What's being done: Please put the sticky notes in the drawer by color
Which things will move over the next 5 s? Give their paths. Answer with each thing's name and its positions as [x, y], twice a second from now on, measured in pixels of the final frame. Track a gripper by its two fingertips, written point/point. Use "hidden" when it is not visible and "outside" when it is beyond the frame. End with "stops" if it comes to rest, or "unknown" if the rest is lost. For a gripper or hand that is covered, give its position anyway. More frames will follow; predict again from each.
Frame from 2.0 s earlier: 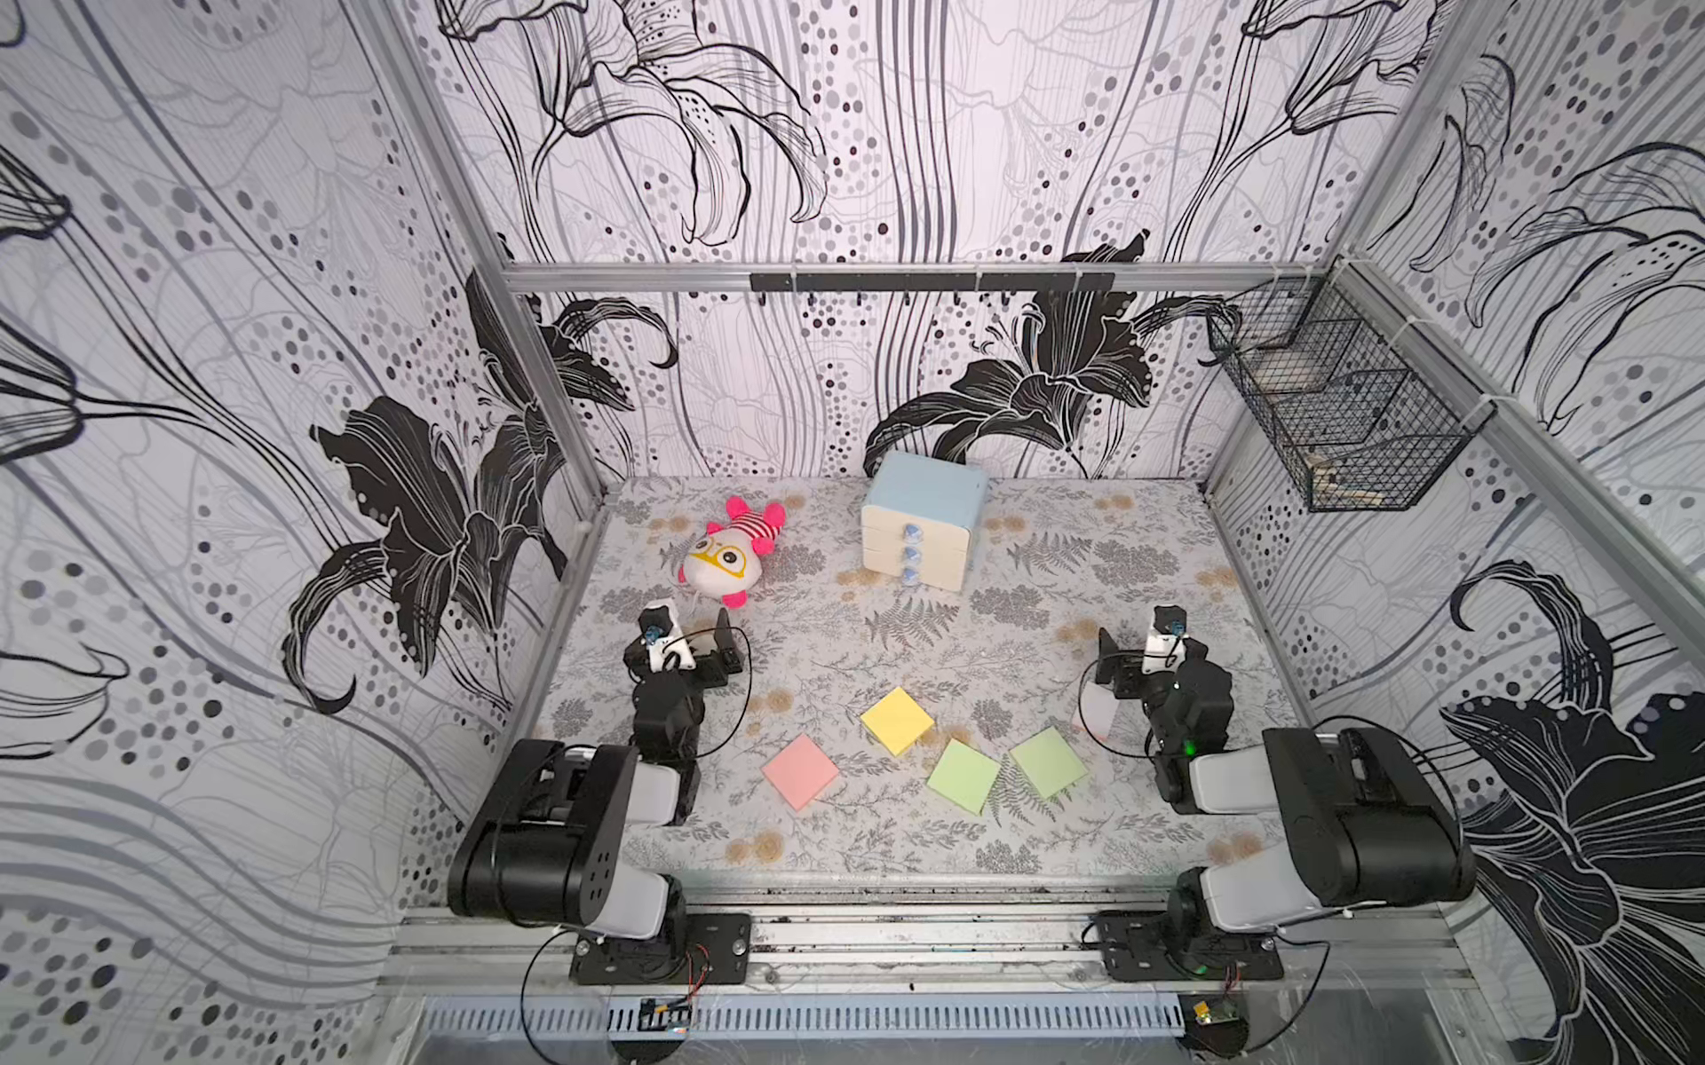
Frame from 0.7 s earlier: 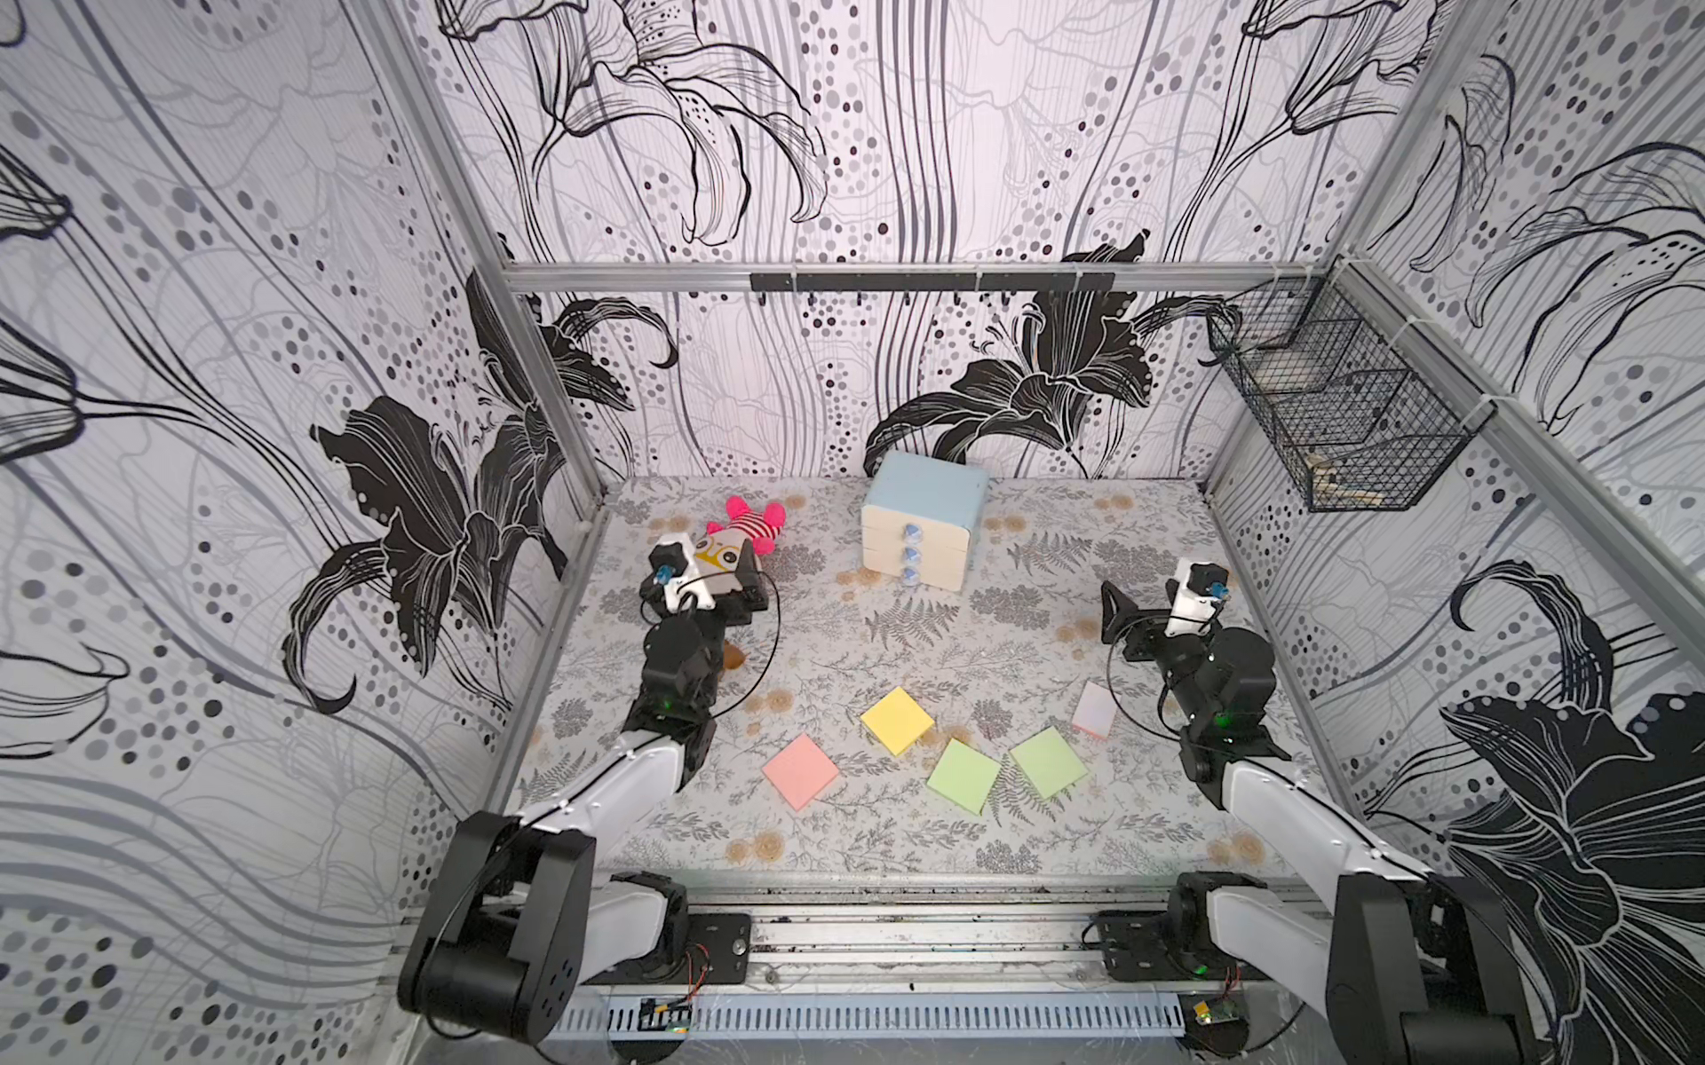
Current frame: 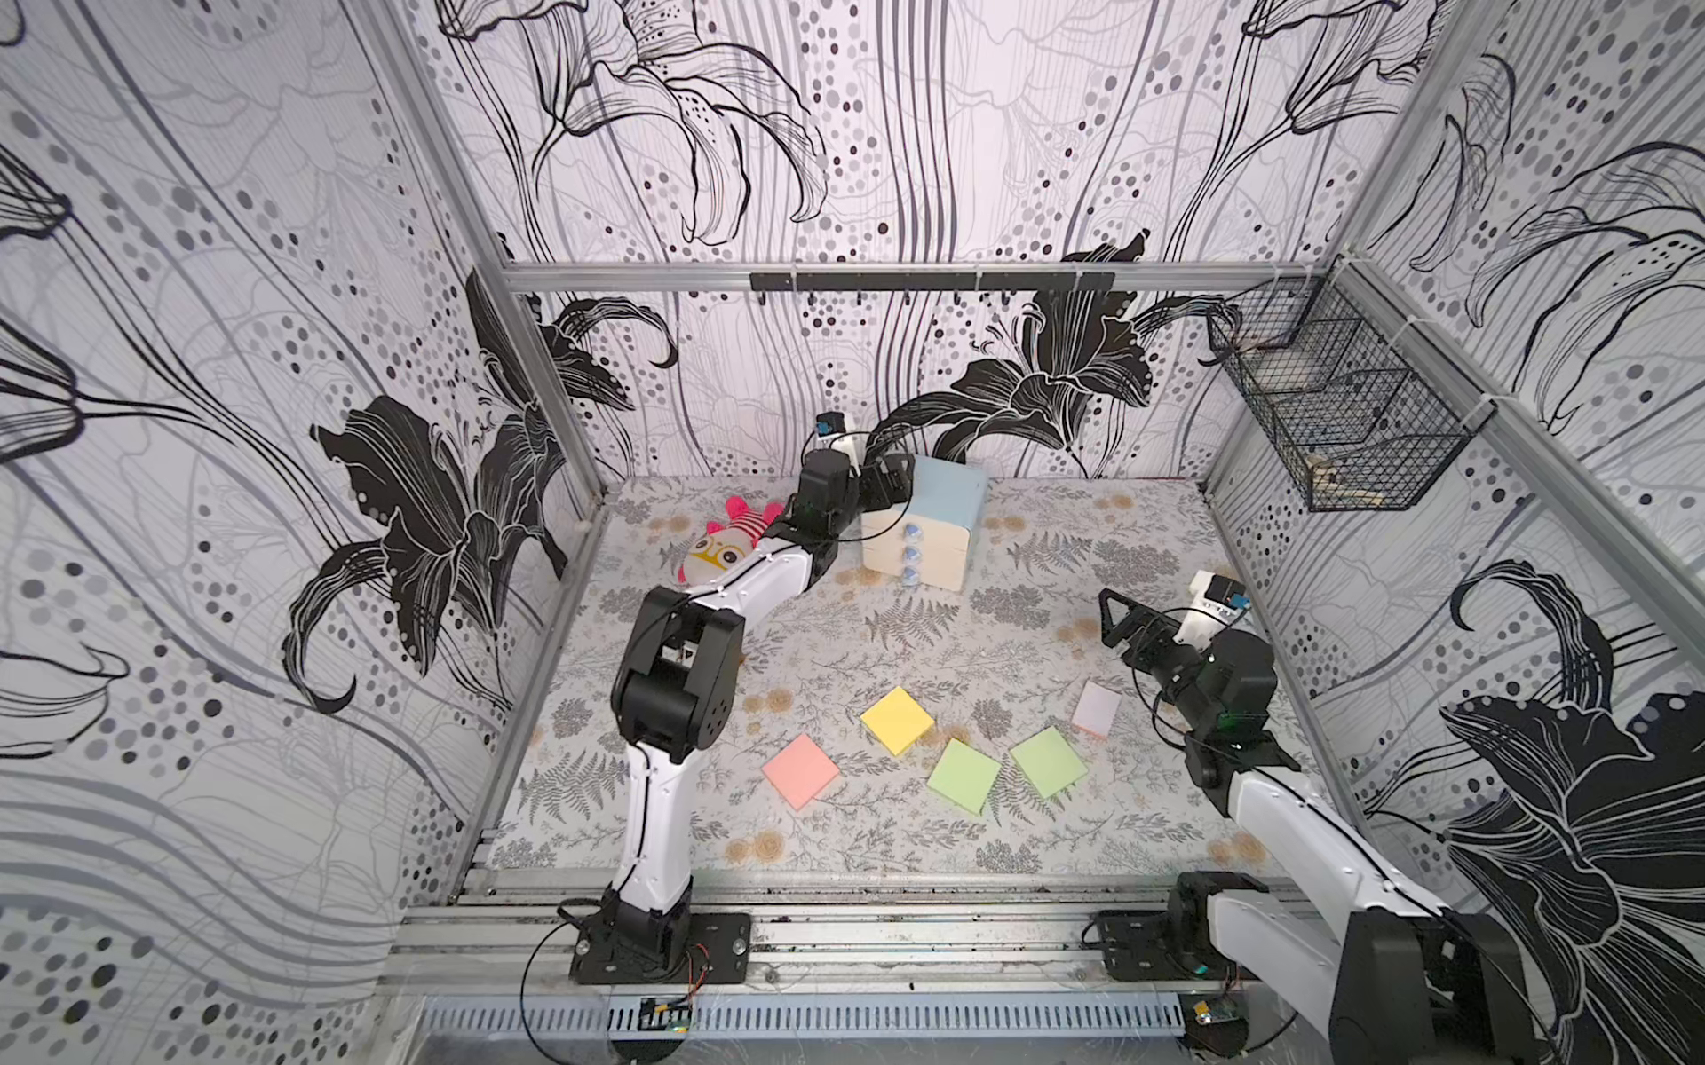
cream drawer with blue knob: [919, 514] [932, 521] [944, 526] [945, 529] [939, 531] [933, 534] [927, 537] [924, 538] [924, 538] [935, 551] [935, 551]
robot's left gripper: [849, 463]/[898, 453] [866, 505]/[904, 493] [884, 525]/[919, 513] [885, 523]/[919, 510] [872, 557]/[903, 541] [838, 555]/[874, 534] [845, 552]/[879, 534] stops
robot's right gripper: [1101, 594]/[1144, 613] [1070, 586]/[1112, 600] [1005, 526]/[1046, 539] [976, 482]/[1004, 490] [957, 495]/[981, 499] [967, 528]/[1008, 533] [933, 553]/[960, 558] [930, 552]/[951, 557] [935, 555]/[951, 558] [956, 587]/[971, 590] [952, 596]/[983, 602]

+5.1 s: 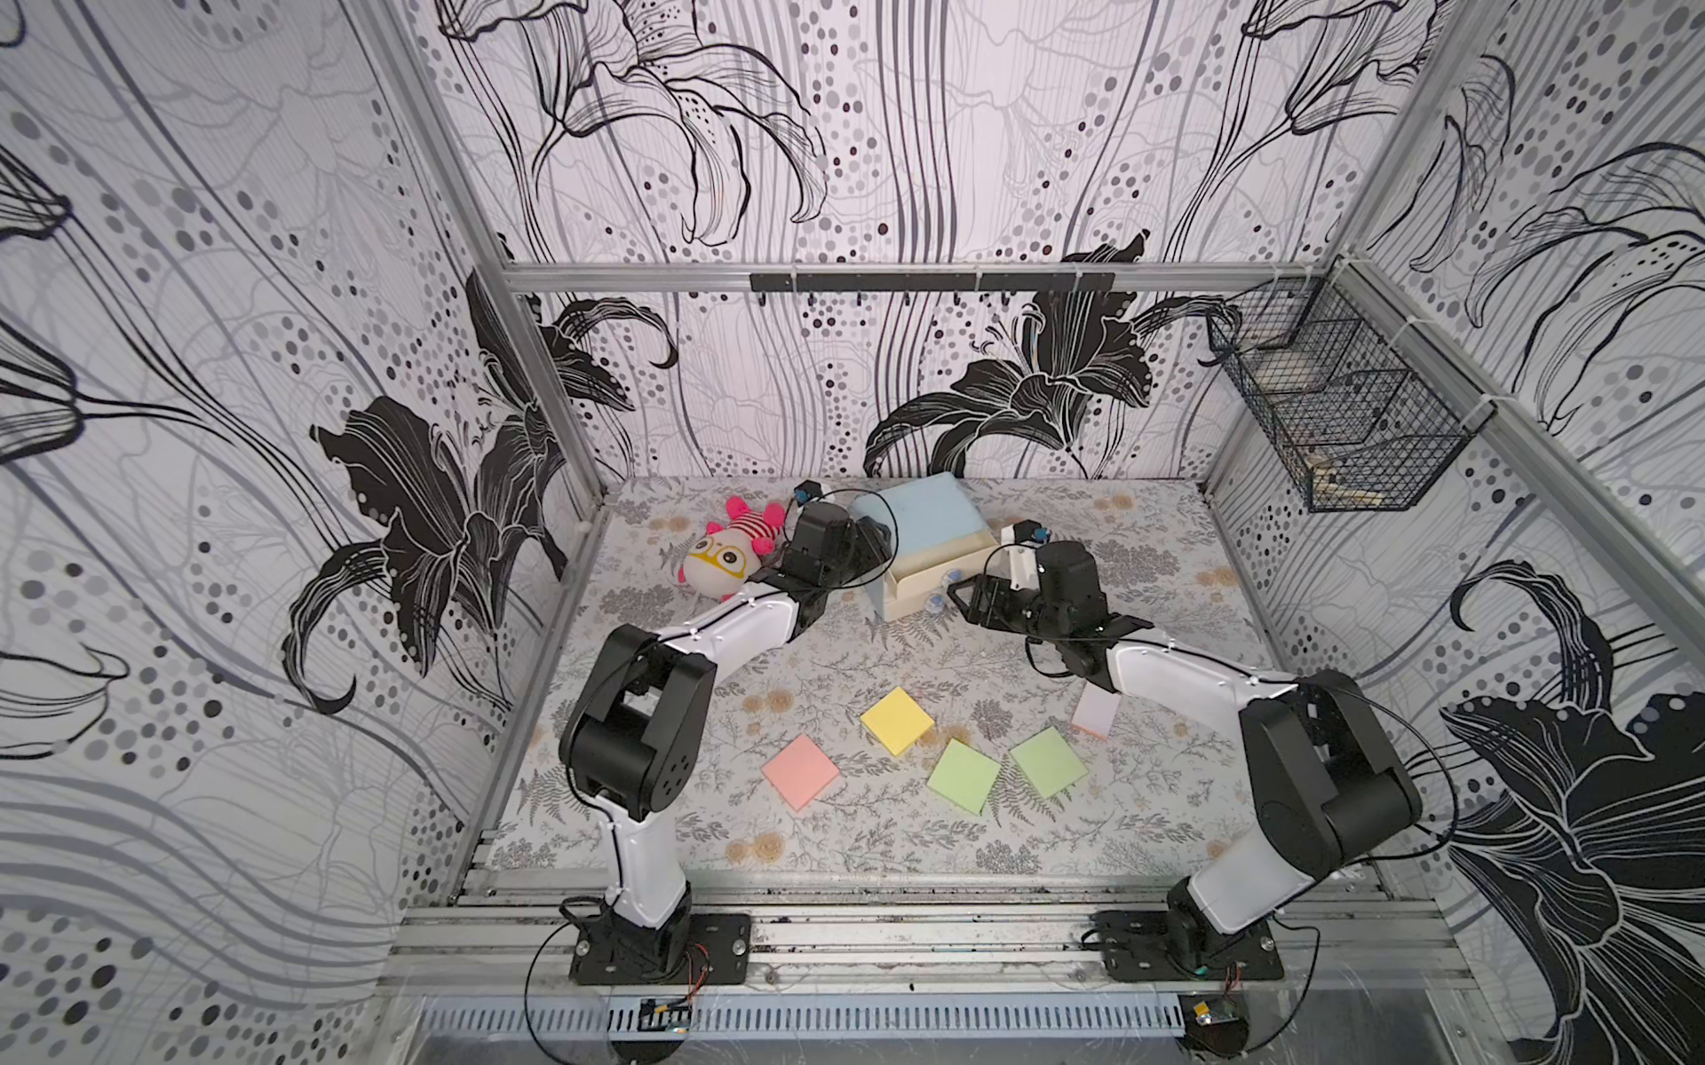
salmon pink sticky note pad: [802, 772] [802, 772] [802, 772] [802, 772] [802, 772] [802, 772] [802, 772] [803, 772] [816, 770] [836, 756] [836, 756]
robot's left gripper: [853, 546]/[881, 530] [855, 545]/[882, 530] [856, 545]/[884, 530] [857, 545]/[884, 530] [857, 546]/[884, 530] [838, 540]/[876, 519] [749, 628]/[805, 599] [745, 792]/[791, 755] [782, 768]/[819, 734] [809, 729]/[849, 700] [736, 721]/[789, 689]
robot's right gripper: [949, 589]/[980, 595] [940, 571]/[960, 574] [942, 572]/[958, 574] [958, 596]/[974, 597] [958, 599]/[993, 602] [970, 618]/[1021, 613] [941, 663]/[989, 636] [926, 667]/[974, 641] [925, 664]/[972, 640] [929, 676]/[977, 651] [874, 721]/[914, 677]

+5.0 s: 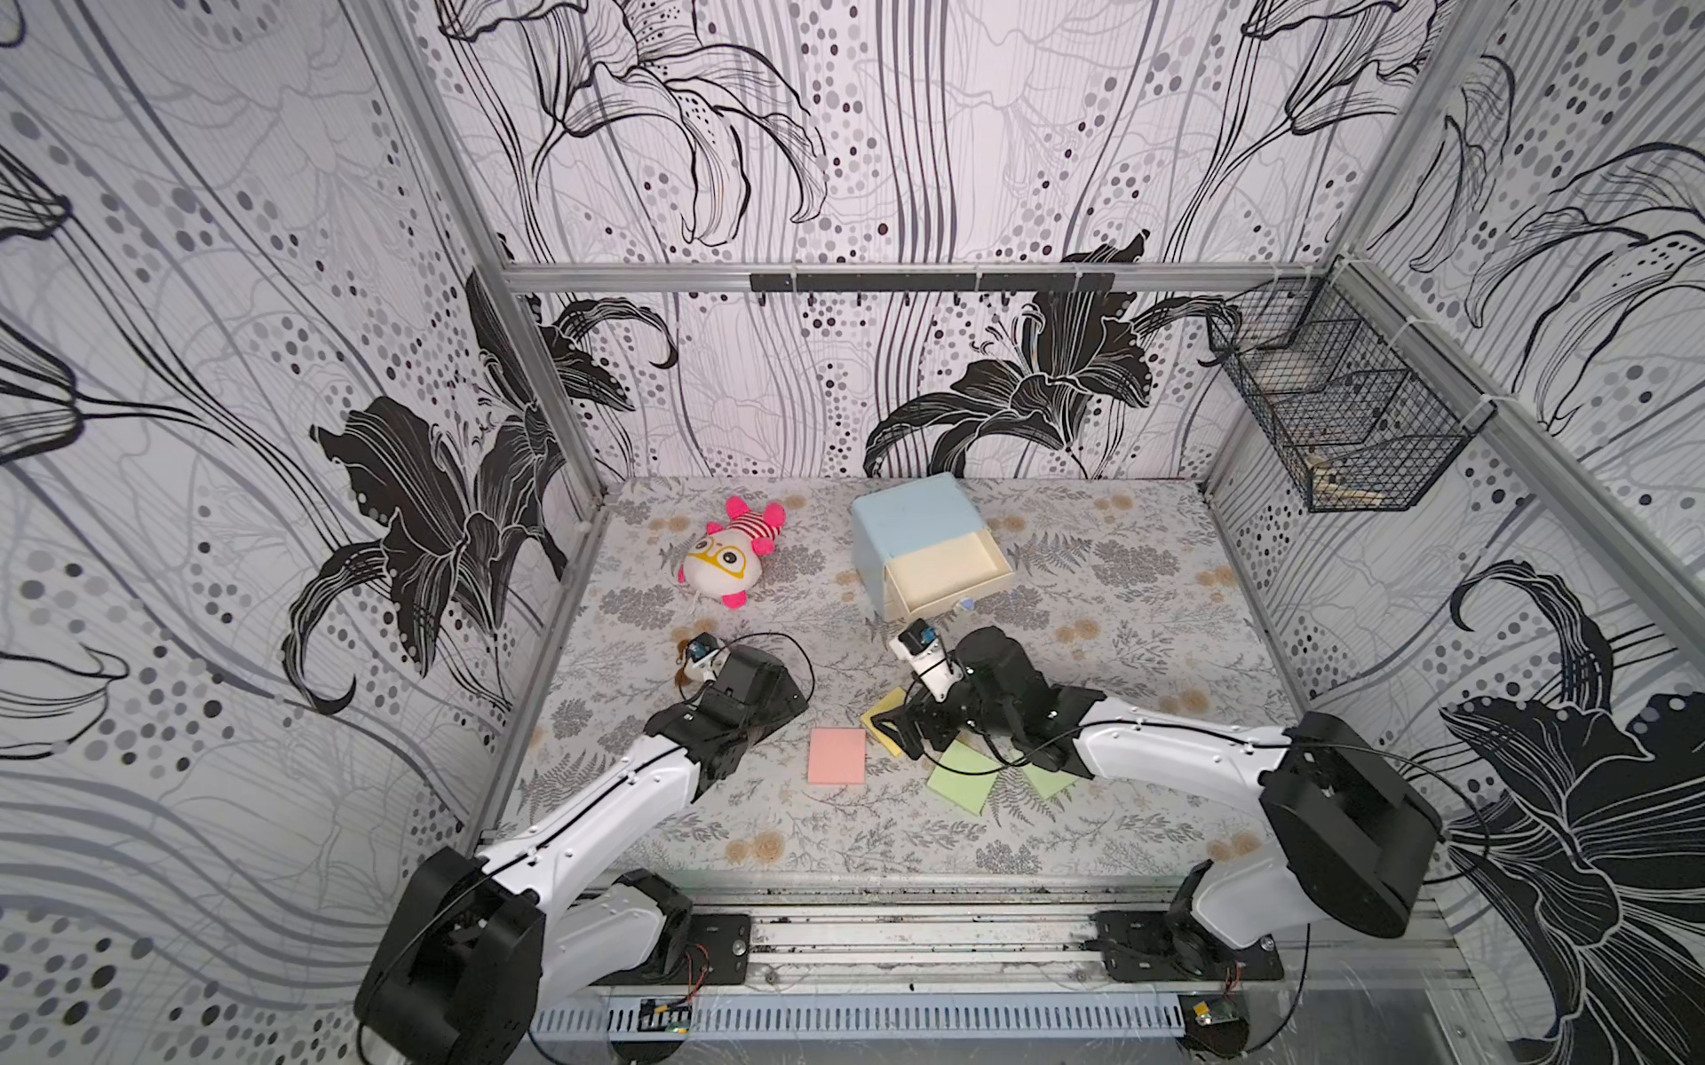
salmon pink sticky note pad: [836, 756] [836, 756] [836, 756] [836, 756] [836, 756] [835, 752] [844, 701] [864, 601] [905, 548] [927, 559] [946, 570]
robot's left gripper: [737, 721]/[789, 689] [704, 740]/[754, 698] [701, 748]/[751, 706] [702, 745]/[752, 703] [702, 743]/[752, 702] [702, 742]/[751, 700] [702, 740]/[752, 698] [707, 734]/[757, 694] [727, 714]/[778, 679] [750, 705]/[802, 674] [751, 703]/[803, 671]
robot's right gripper: [874, 721]/[914, 677] [821, 778]/[833, 712] [827, 791]/[828, 725] [829, 787]/[830, 726] [827, 782]/[829, 727] [827, 781]/[828, 728] [830, 742]/[834, 688] [851, 625]/[865, 573] [905, 563]/[925, 517] [913, 575]/[934, 529] [915, 576]/[940, 521]

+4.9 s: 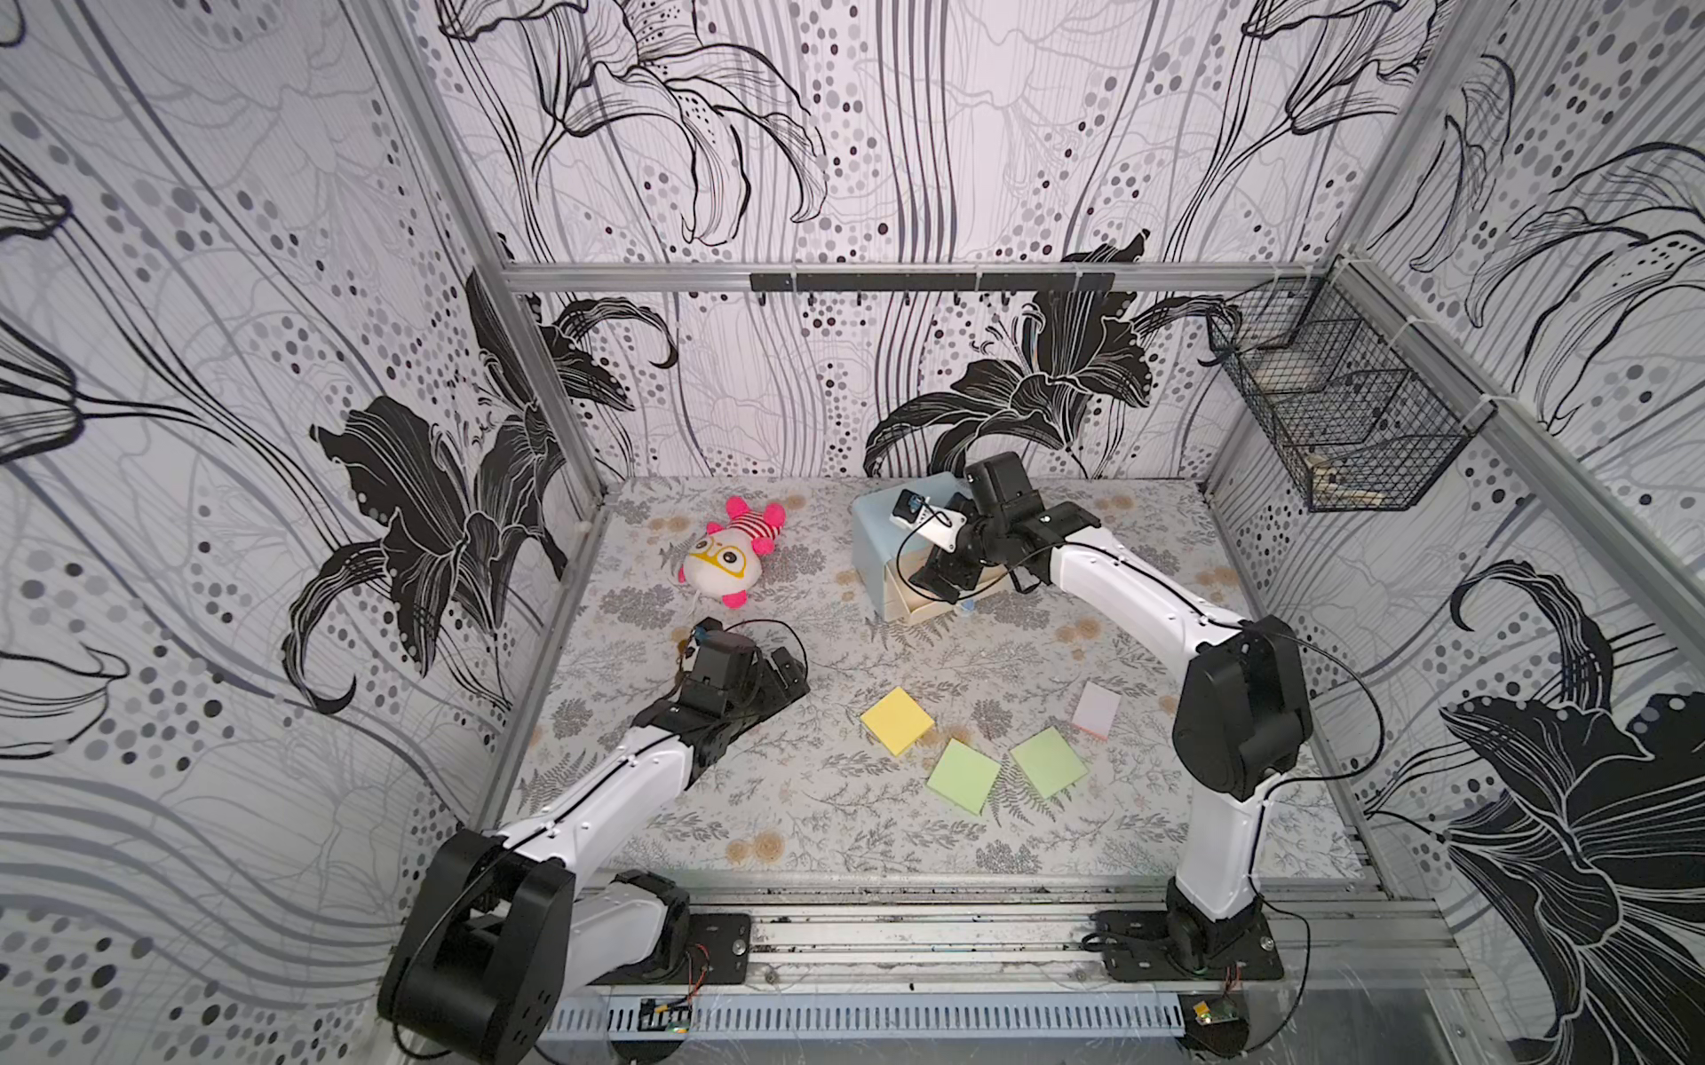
robot's left gripper: [751, 703]/[803, 671] [776, 667]/[829, 640] [858, 566]/[910, 546] [880, 566]/[935, 551] [875, 576]/[930, 561] [870, 588]/[925, 575] stops
robot's right gripper: [914, 579]/[939, 523] [944, 549]/[989, 511] [1039, 585]/[1100, 580] [1084, 679]/[1146, 702] [1080, 694]/[1133, 717] [1075, 697]/[1119, 715] [1081, 696]/[1118, 709] [1082, 691]/[1118, 704] [1075, 694]/[1122, 710] [1073, 684]/[1116, 698] [1071, 680]/[1113, 690]

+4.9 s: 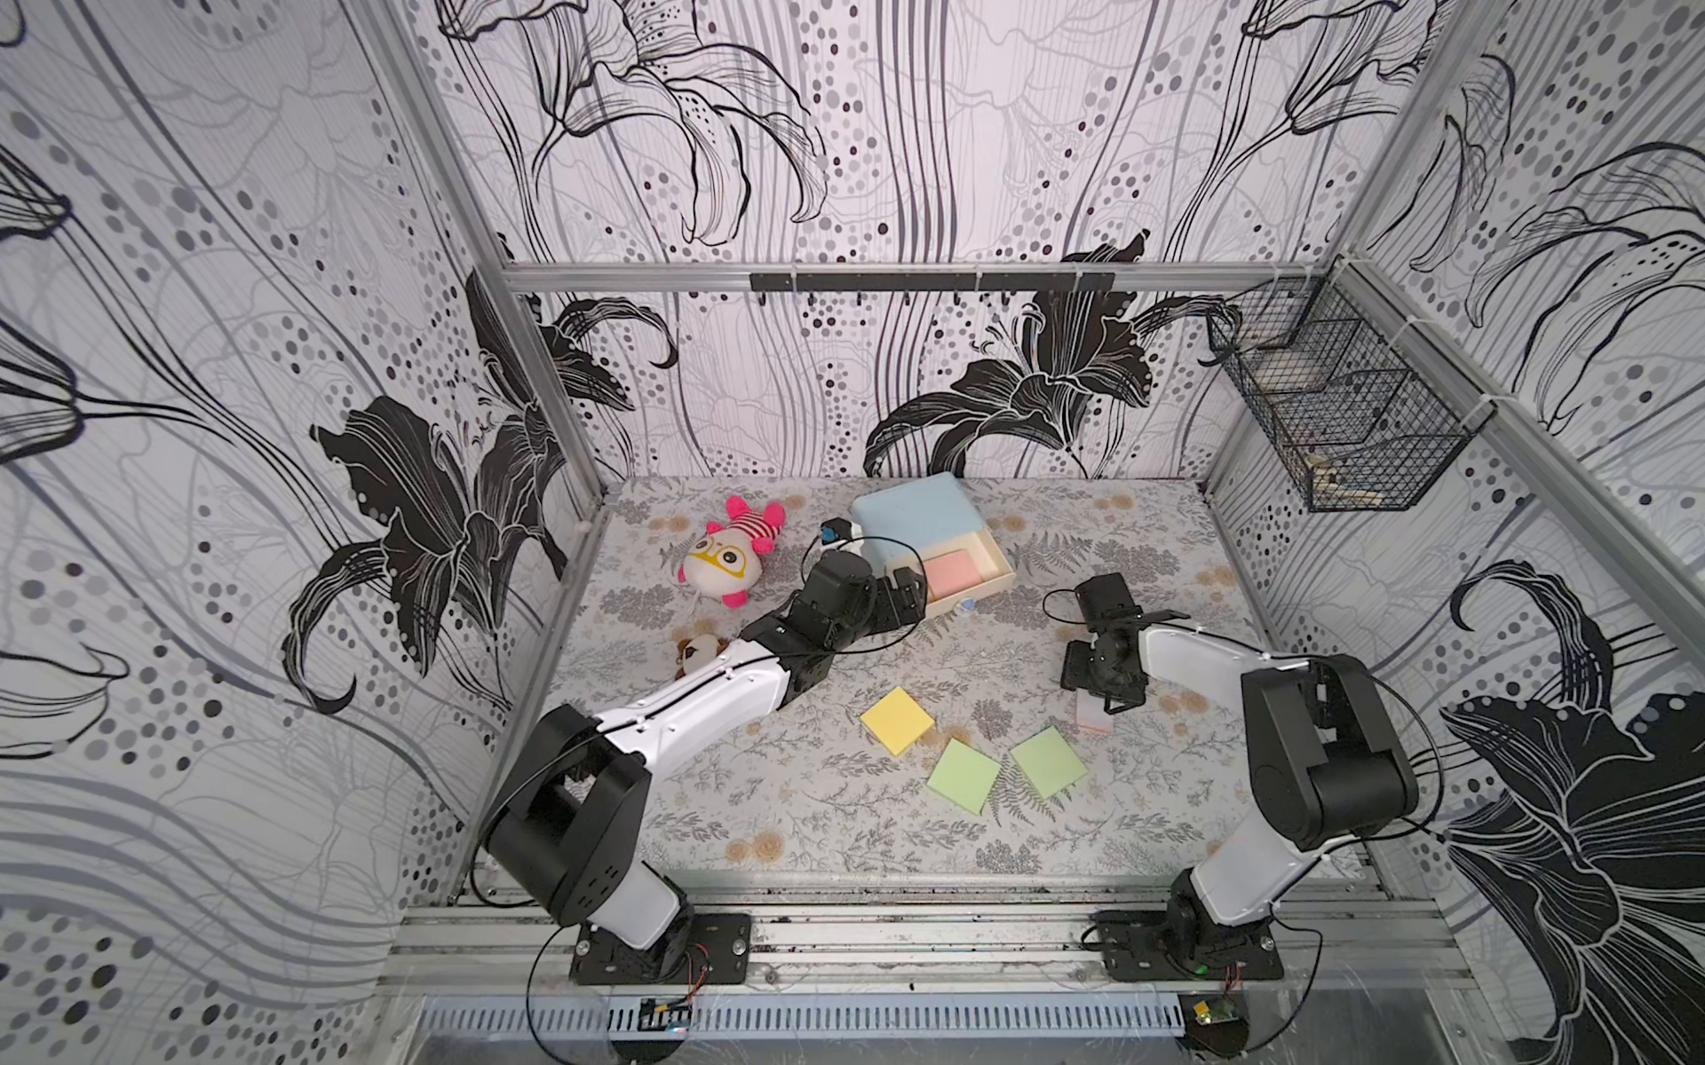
pale pink sticky note pad: [1092, 711] [1095, 711] [1095, 711] [1095, 711] [1092, 708] [1084, 698] [1066, 658] [1057, 633] [1055, 628] [1055, 626] [1053, 611]
robot's left gripper: [864, 595]/[920, 583] [864, 595]/[920, 582] [866, 595]/[921, 583] [867, 597]/[922, 583] [870, 598]/[925, 585] [894, 605]/[950, 595] [981, 630]/[1037, 635] [1033, 660]/[1081, 668] [1043, 649]/[1081, 653] [1051, 636]/[1078, 637] [1060, 627]/[1063, 627]
robot's right gripper: [1071, 681]/[1114, 691] [1070, 681]/[1115, 690] [1070, 683]/[1112, 690] [1073, 687]/[1112, 693] [1074, 685]/[1110, 691] [1069, 683]/[1104, 691] [1066, 644]/[1100, 655] [1067, 615]/[1099, 629] [1066, 610]/[1098, 624] [1066, 607]/[1097, 621] [1062, 594]/[1111, 618]

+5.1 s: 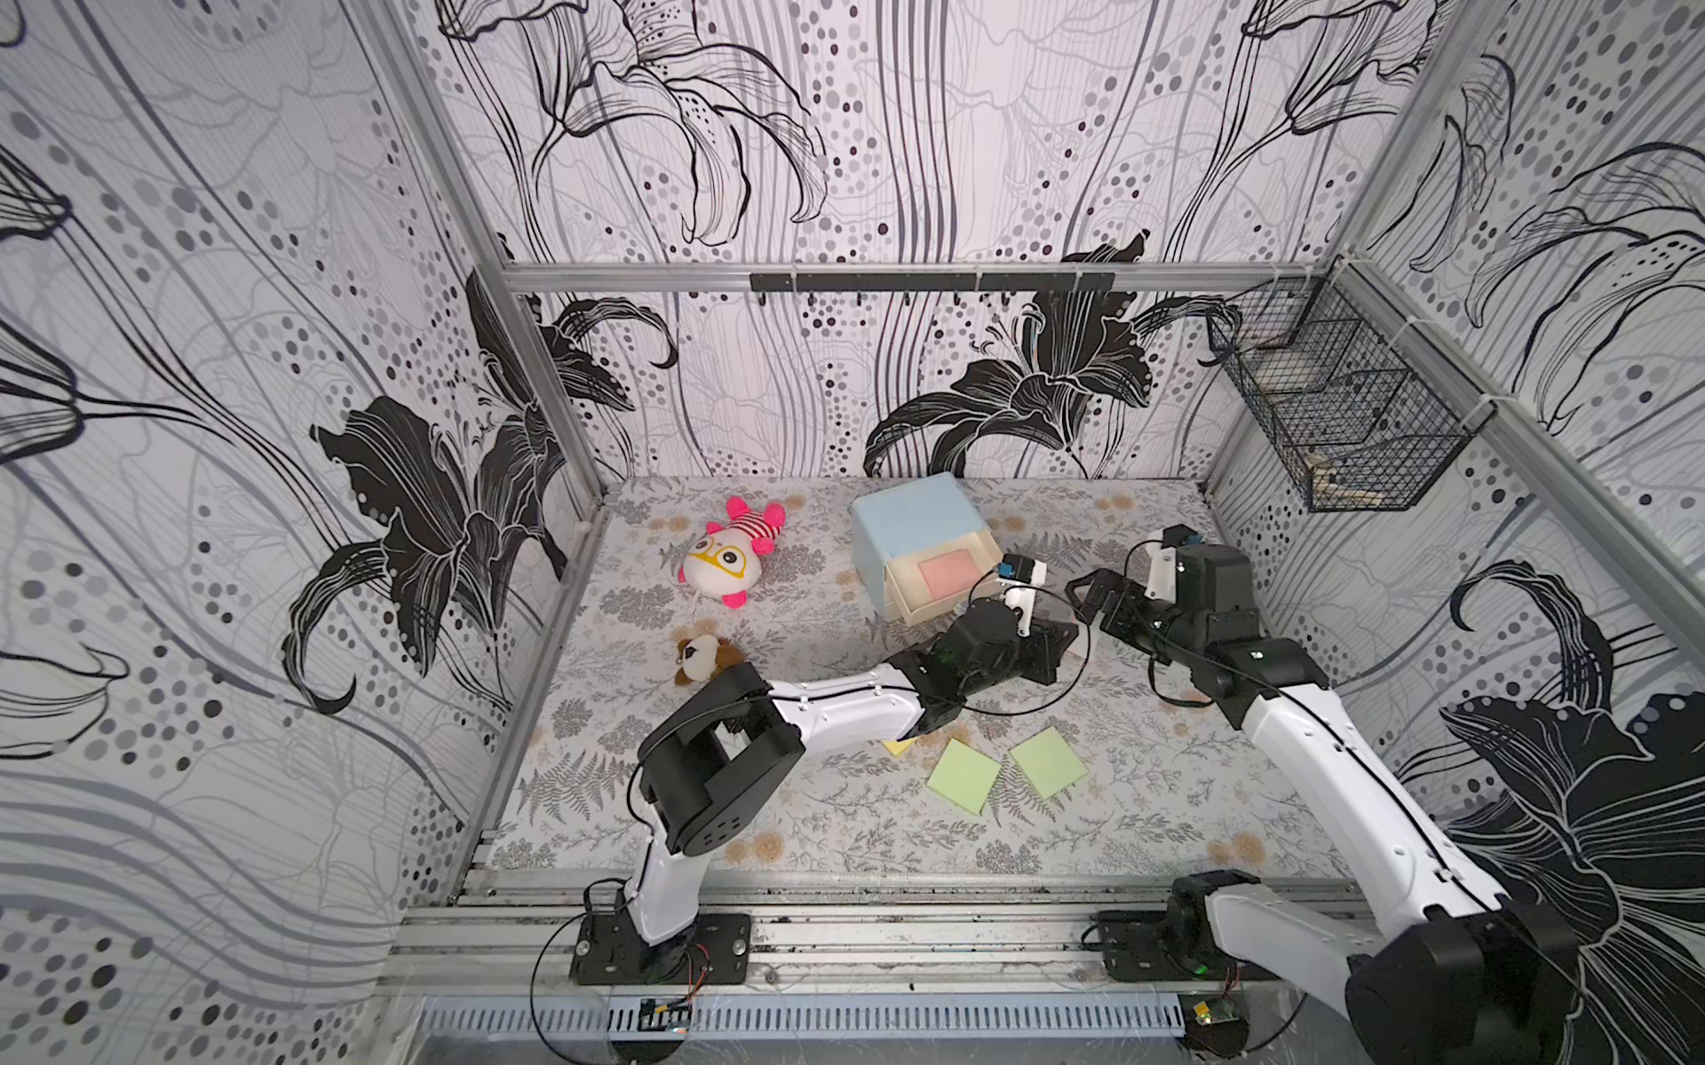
pale pink sticky note pad: [1052, 607] [1071, 583] [1066, 571] [1061, 559] [1063, 563] [1063, 564] [1063, 551] [1042, 538] [991, 555] [933, 552] [927, 556]
robot's left gripper: [1061, 622]/[1064, 623] [1046, 588]/[1048, 591] [1035, 563]/[1037, 565] [1036, 565]/[1037, 566] [1044, 573]/[1044, 575] [1031, 576]/[1040, 597] [987, 627]/[1020, 675] [888, 608]/[954, 656] [805, 559]/[865, 551] [806, 582]/[864, 569] [809, 588]/[866, 575]
robot's right gripper: [1067, 587]/[1119, 613] [1097, 548]/[1141, 588] [1095, 548]/[1124, 594] [1082, 556]/[1094, 583] [1079, 570]/[1083, 578] [1079, 573]/[1082, 579] [1078, 561]/[1082, 566] [1059, 547]/[1063, 551] [1003, 570]/[1007, 574] [950, 551]/[954, 555] [948, 559]/[952, 563]

